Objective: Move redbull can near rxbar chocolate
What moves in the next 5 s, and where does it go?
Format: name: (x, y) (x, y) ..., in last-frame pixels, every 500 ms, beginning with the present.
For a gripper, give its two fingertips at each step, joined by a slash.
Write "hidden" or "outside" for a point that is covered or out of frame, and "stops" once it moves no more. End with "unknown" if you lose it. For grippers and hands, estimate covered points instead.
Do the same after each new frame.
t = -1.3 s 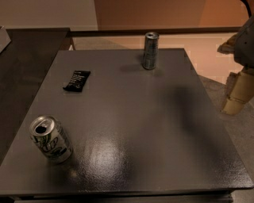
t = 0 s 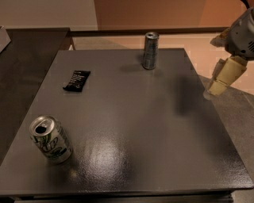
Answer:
slim silver Red Bull can: (150, 51) (150, 51) (150, 51) (150, 51) (150, 51) (150, 51) (150, 51) (150, 51) (150, 51) (146, 50) (142, 48)
robot gripper: (207, 96)/(211, 42) (196, 81)/(205, 33) (183, 70)/(196, 28) (171, 61)/(187, 25) (160, 58)/(177, 25) (151, 59)/(167, 28) (147, 59)/(161, 31) (144, 57)/(157, 33) (146, 50)/(150, 41) (142, 48)/(146, 39) (139, 46)/(142, 36)

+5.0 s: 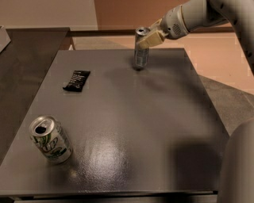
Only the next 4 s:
slim silver Red Bull can: (142, 48) (127, 51) (112, 55) (102, 62) (95, 66) (95, 65) (94, 64) stops
robot gripper: (139, 46)/(142, 36) (124, 50)/(128, 39) (110, 54)/(113, 42) (98, 61)/(101, 48) (91, 65)/(95, 52) (91, 63)/(95, 50) (90, 62)/(94, 49) (89, 62)/(93, 49) (88, 62)/(92, 49)

